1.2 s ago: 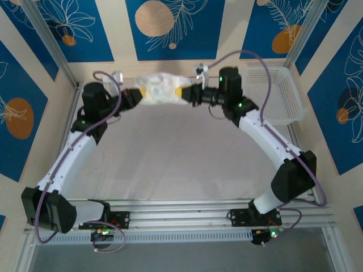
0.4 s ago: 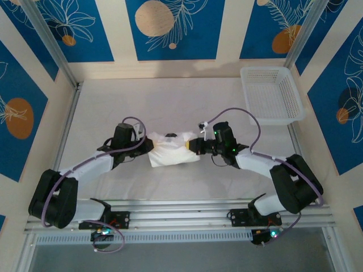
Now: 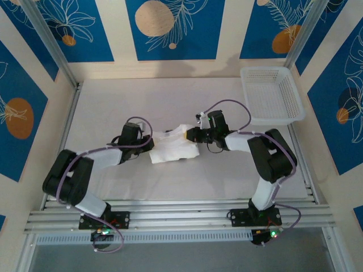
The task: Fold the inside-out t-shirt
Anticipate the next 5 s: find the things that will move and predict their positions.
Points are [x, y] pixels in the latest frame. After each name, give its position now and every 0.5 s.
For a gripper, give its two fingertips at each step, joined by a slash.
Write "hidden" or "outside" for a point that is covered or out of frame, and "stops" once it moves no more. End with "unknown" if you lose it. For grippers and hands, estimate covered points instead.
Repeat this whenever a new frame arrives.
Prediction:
white t-shirt: [174, 145] [172, 144] [172, 144] [172, 144] [140, 124] [130, 112] [129, 111] [123, 104] [111, 93] [106, 89] [106, 89]
robot's left gripper: [152, 142]/[152, 142] [144, 129]/[154, 127] [158, 143]/[169, 143] [145, 138]/[161, 139] [120, 144]/[140, 142] [121, 147]/[132, 139] [141, 123]/[147, 117] [138, 110]/[143, 105] [125, 98]/[130, 94] [115, 104]/[124, 96] [116, 116]/[134, 112]
robot's right gripper: [186, 134]/[187, 135] [189, 125]/[199, 127] [183, 150]/[193, 151] [190, 148]/[198, 153] [143, 138]/[151, 141] [156, 111]/[167, 113] [187, 128]/[198, 132] [196, 124]/[206, 129] [198, 126]/[208, 130] [213, 124]/[225, 129] [239, 131]/[257, 138]

